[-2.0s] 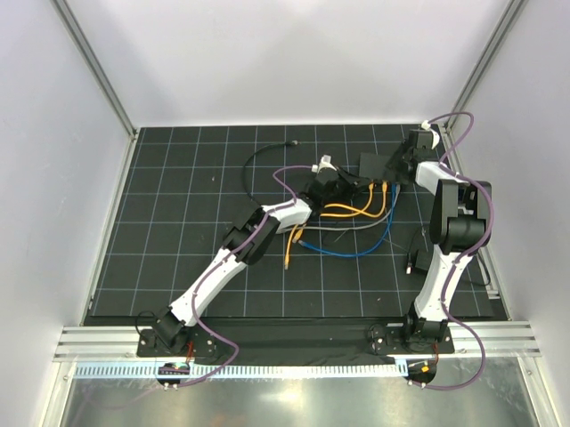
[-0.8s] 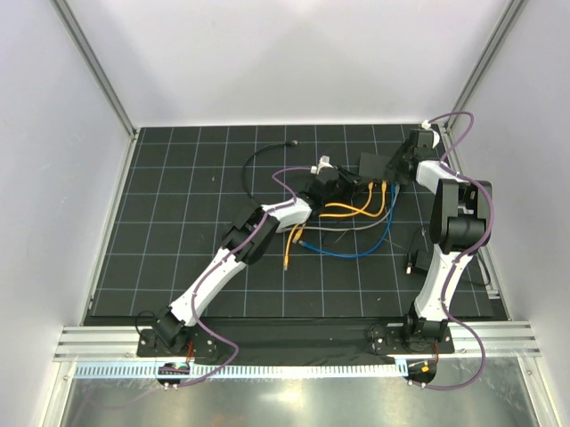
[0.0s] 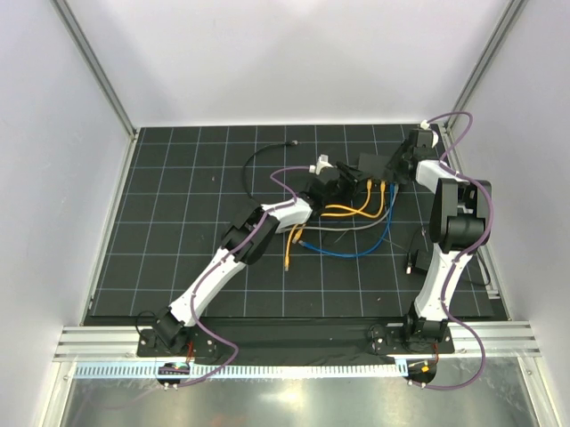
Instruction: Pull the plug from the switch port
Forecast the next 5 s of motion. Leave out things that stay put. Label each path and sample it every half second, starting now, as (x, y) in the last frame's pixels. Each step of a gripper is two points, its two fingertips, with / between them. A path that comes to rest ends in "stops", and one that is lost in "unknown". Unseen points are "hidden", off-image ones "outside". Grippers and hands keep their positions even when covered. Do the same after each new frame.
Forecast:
right gripper: (386, 165)/(395, 180) (386, 164)/(395, 179) (395, 161)/(405, 173) (399, 163)/(408, 174) (398, 166)/(407, 178) (398, 168)/(406, 180) (397, 171)/(405, 181) (387, 164)/(397, 174) (375, 167)/(387, 175) (369, 171)/(380, 178) (367, 172)/(378, 179)

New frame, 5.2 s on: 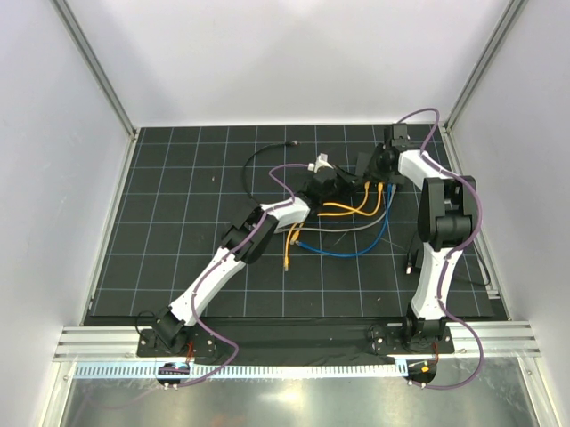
yellow ethernet cable: (318, 215) (315, 217) (296, 214) (283, 210) (276, 210) (275, 210) (273, 209) (274, 204) (277, 195) (275, 186) (272, 177)
yellow ethernet cable: (340, 206) (338, 208) (334, 201) (330, 195) (330, 195) (330, 195) (332, 190) (337, 179) (344, 168) (347, 166) (350, 164)
blue ethernet cable: (360, 242) (357, 238) (357, 236) (356, 236) (356, 235) (356, 235) (356, 235) (353, 237) (351, 238) (350, 240) (348, 241)
grey ethernet cable: (345, 226) (339, 222) (339, 219) (338, 216) (337, 215) (337, 215) (335, 214) (333, 215) (330, 219) (330, 222) (329, 225)
left gripper: (367, 179)/(365, 183) (366, 181)/(364, 186) (336, 170)/(334, 175) (317, 158)/(314, 163) (316, 166)/(314, 172) (317, 167)/(314, 173) (315, 169)/(313, 174) (317, 164)/(314, 169) (317, 152)/(313, 158) (308, 141)/(302, 151) (299, 130)/(290, 144)
right gripper: (367, 172)/(378, 179) (369, 168)/(379, 177) (362, 164)/(372, 174) (354, 158)/(363, 170) (335, 166)/(340, 178) (325, 184)/(330, 194) (324, 181)/(329, 188) (334, 171)/(338, 177) (345, 160)/(349, 166) (350, 159)/(353, 164) (354, 157)/(358, 162)

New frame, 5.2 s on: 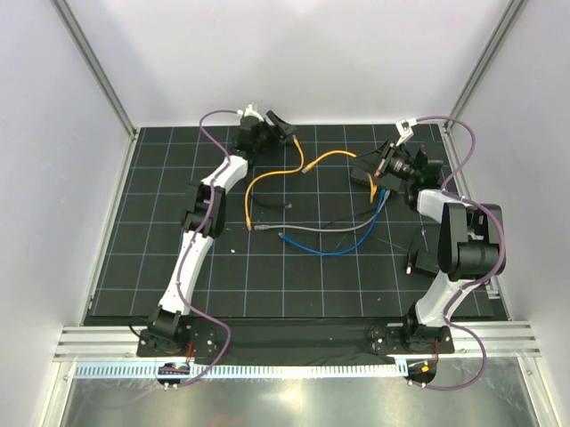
yellow ethernet cable: (351, 164) (357, 173) (359, 181) (353, 190) (346, 202) (345, 205) (344, 209) (343, 211) stops
left gripper: (296, 127)/(287, 141) (301, 106)/(283, 120) (335, 133)/(323, 142) (345, 139)/(334, 146) (352, 144)/(342, 152) (375, 176)/(367, 184) (372, 183)/(365, 191) stops
right gripper: (355, 157)/(359, 162) (357, 162)/(361, 167) (356, 168)/(361, 178) (362, 169)/(367, 181) (374, 168)/(381, 182) (405, 173)/(412, 186) (403, 175)/(410, 188) (394, 176)/(403, 188) stops

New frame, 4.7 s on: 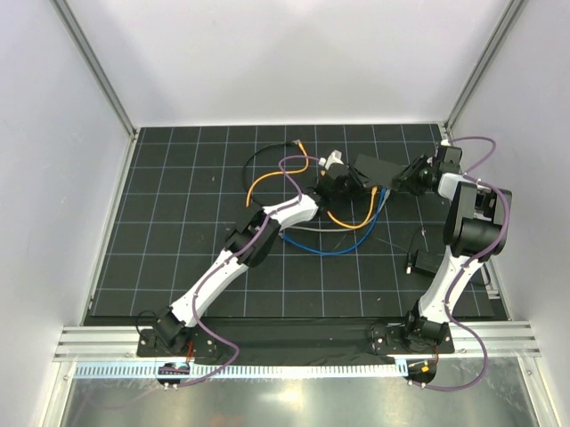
yellow ethernet cable: (345, 214) (345, 214) (346, 213) (344, 215) (340, 219) (340, 219) (341, 218) (339, 217) (334, 219) (322, 214) (291, 196)
grey ethernet cable: (329, 226) (330, 225) (331, 225) (334, 228) (338, 235) stops
left gripper: (371, 181)/(366, 189) (372, 181)/(368, 189) (373, 181)/(368, 188) (372, 182)/(368, 189) (370, 184)/(367, 190) (370, 183)/(366, 190) (373, 183)/(370, 188) (374, 184)/(371, 189) (372, 190)/(369, 195) (362, 185)/(360, 190) (335, 164)/(333, 169)

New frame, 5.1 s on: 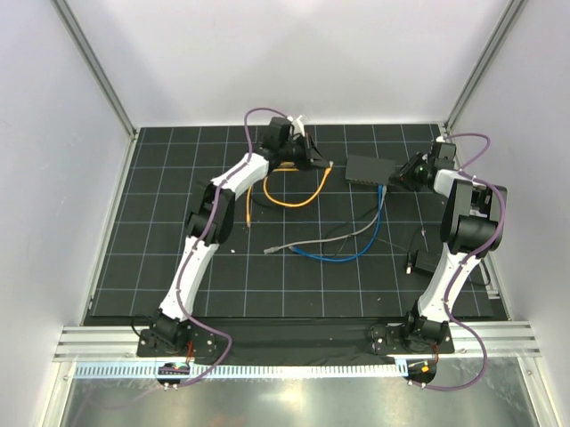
yellow ethernet cable: (288, 194) (278, 191) stops
left gripper: (332, 162)/(330, 166) (313, 156)/(310, 164) (333, 158)/(327, 164) (370, 175)/(364, 182) (380, 186)/(374, 194) stops

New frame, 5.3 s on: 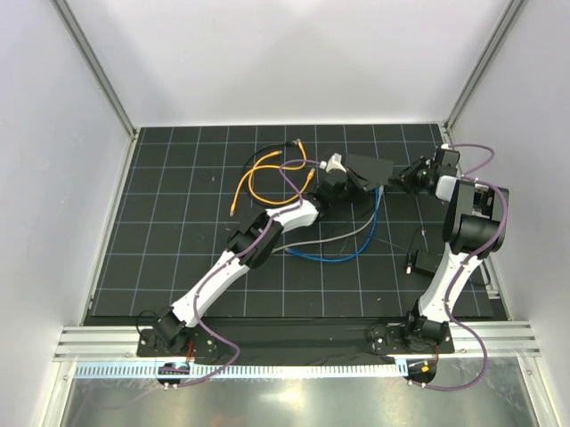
blue ethernet cable: (351, 247) (345, 249) (346, 248) (346, 248) (346, 248) (344, 251) (342, 253) (339, 253) (331, 235) (319, 210) (299, 179)
grey ethernet cable: (335, 235) (330, 236) (330, 235) (330, 235) (330, 235) (332, 232) (333, 230) (334, 228) (334, 228) (333, 226) (331, 220)
left gripper: (377, 184)/(374, 189) (377, 187)/(374, 192) (378, 186)/(375, 191) (379, 186)/(376, 191) (379, 186)/(376, 191) (378, 188)/(375, 194) (377, 191)/(375, 196) (372, 188)/(369, 194) (357, 159)/(354, 165) (325, 132)/(322, 138) (268, 116)/(264, 120)
right gripper: (388, 177)/(395, 185) (388, 178)/(395, 189) (386, 181)/(396, 195) (386, 183)/(397, 197) (386, 183)/(396, 196) (385, 180)/(395, 192) (384, 176)/(393, 189) stops

